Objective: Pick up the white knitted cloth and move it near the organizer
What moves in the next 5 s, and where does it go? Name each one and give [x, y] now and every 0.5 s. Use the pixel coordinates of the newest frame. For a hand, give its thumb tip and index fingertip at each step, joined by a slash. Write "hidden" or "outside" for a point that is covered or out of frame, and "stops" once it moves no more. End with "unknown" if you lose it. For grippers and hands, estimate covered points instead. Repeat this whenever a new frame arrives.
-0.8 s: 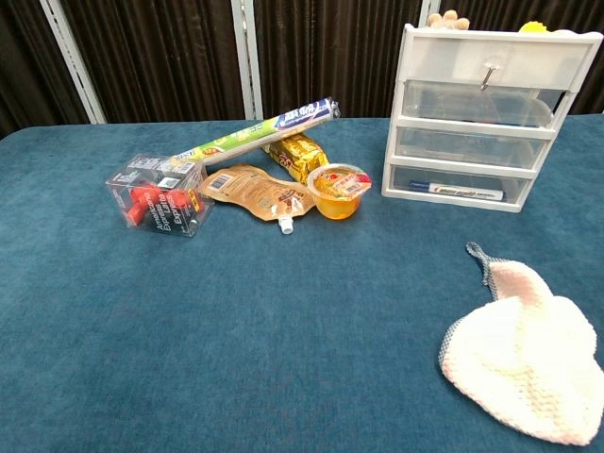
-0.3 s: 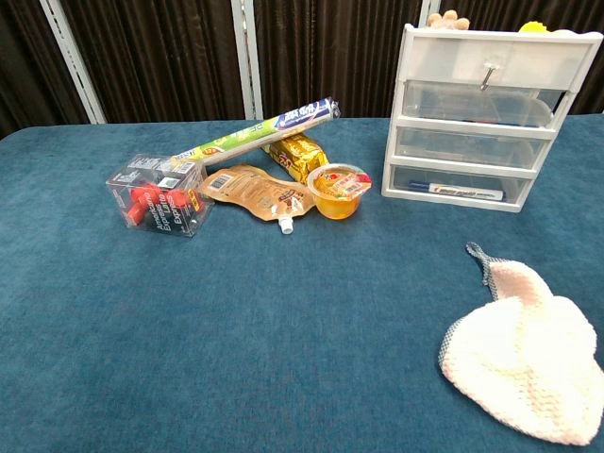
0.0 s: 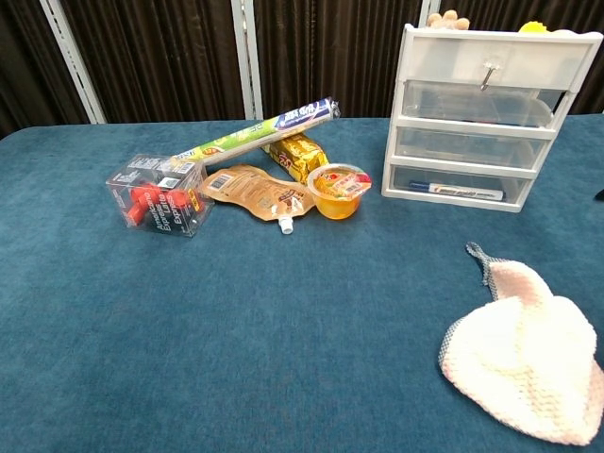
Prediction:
white knitted cloth: [525, 355] [525, 355] [519, 355] [501, 342] [480, 276] [483, 178] [503, 93] [505, 59] [510, 43] [514, 37] [512, 49]
five-fingered robot hand: outside [575, 390]/[528, 275] [530, 385]/[511, 312] [496, 348]/[496, 309] [478, 271]/[489, 244] [487, 172]/[506, 145] [511, 78]/[539, 55] [512, 38]/[542, 18] [516, 19]/[551, 5] [520, 12]/[557, 0] [518, 27]/[549, 7]

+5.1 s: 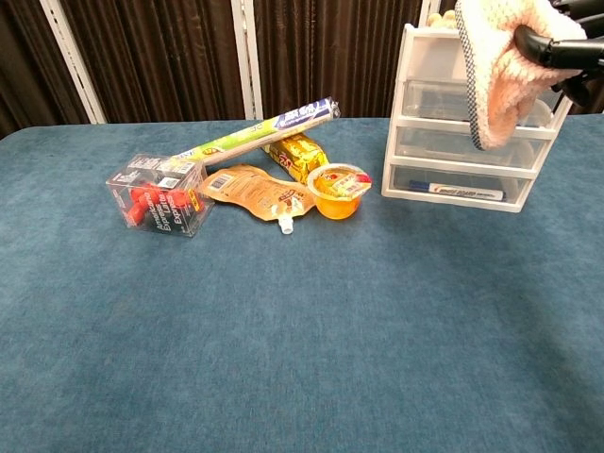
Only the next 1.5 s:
white knitted cloth: [512, 52] [516, 72] [494, 127] [433, 222]
five-fingered robot hand: [518, 30]/[547, 8] [524, 53]/[551, 34] [511, 107]/[540, 72] [495, 182]/[528, 82]

